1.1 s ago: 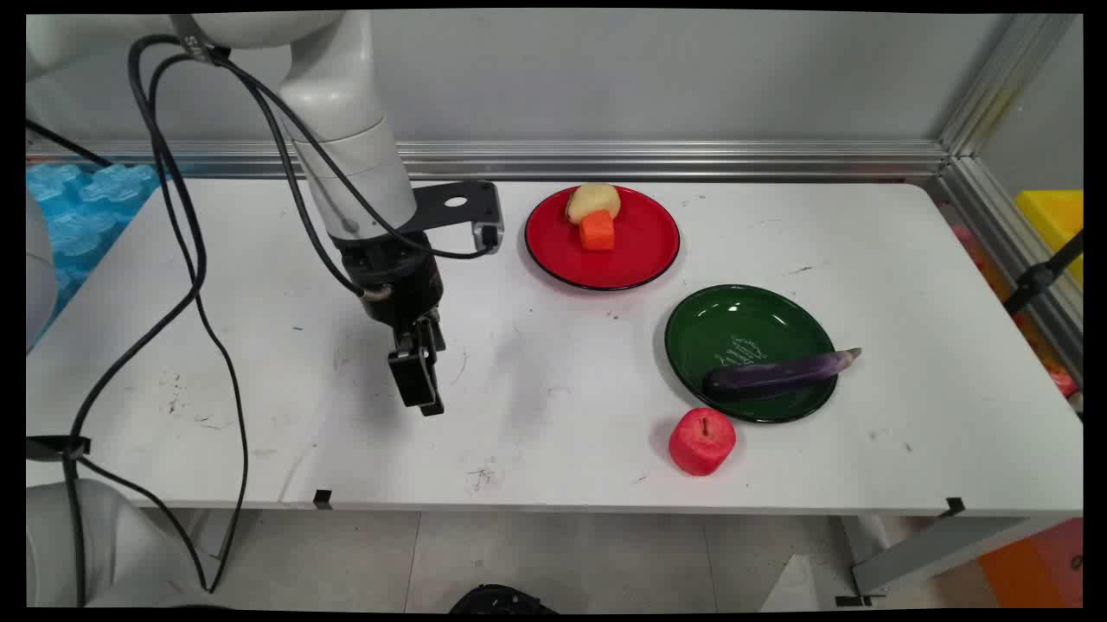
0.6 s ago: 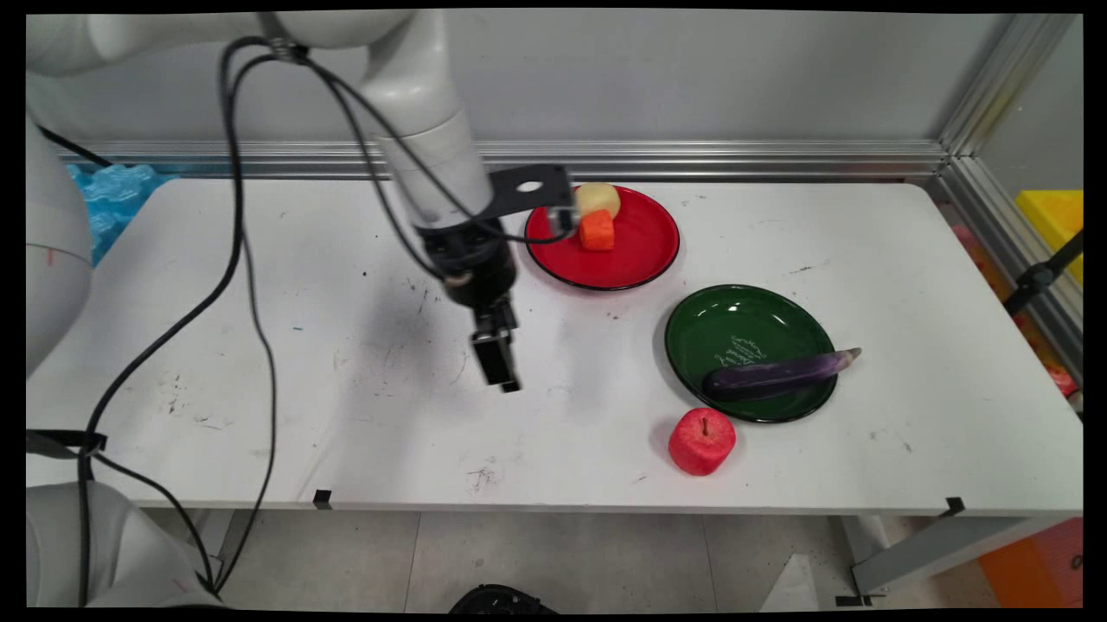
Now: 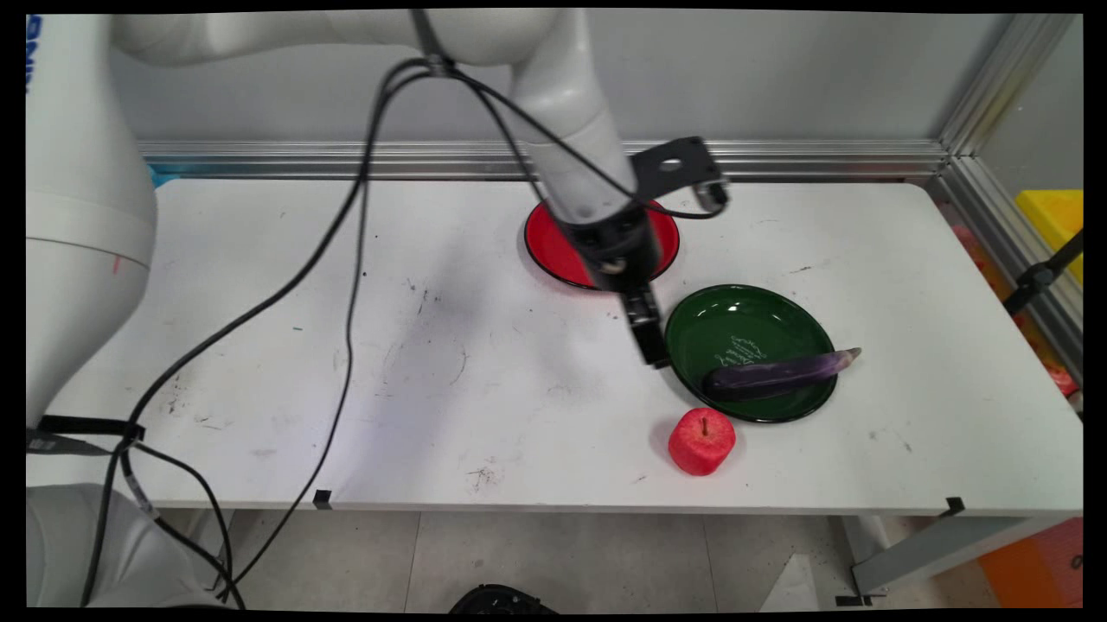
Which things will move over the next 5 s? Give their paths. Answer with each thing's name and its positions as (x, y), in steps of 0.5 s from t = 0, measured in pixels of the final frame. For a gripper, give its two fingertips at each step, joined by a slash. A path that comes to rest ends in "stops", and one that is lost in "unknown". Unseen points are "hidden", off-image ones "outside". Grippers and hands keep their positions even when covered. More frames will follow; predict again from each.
purple eggplant: (778, 375) (778, 375) (778, 375) (778, 375) (779, 374) (781, 359) (752, 320) (686, 282) (644, 255) (626, 247) (617, 254)
black robot gripper: (662, 365)/(654, 311) (723, 377)/(710, 325) (753, 392)/(741, 340) (758, 400)/(749, 353) (749, 393)/(746, 365) (749, 379)/(746, 352) (718, 338)/(715, 313) (653, 299)/(652, 275) (614, 270)/(614, 247) (596, 262)/(596, 239) (588, 268)/(588, 245)

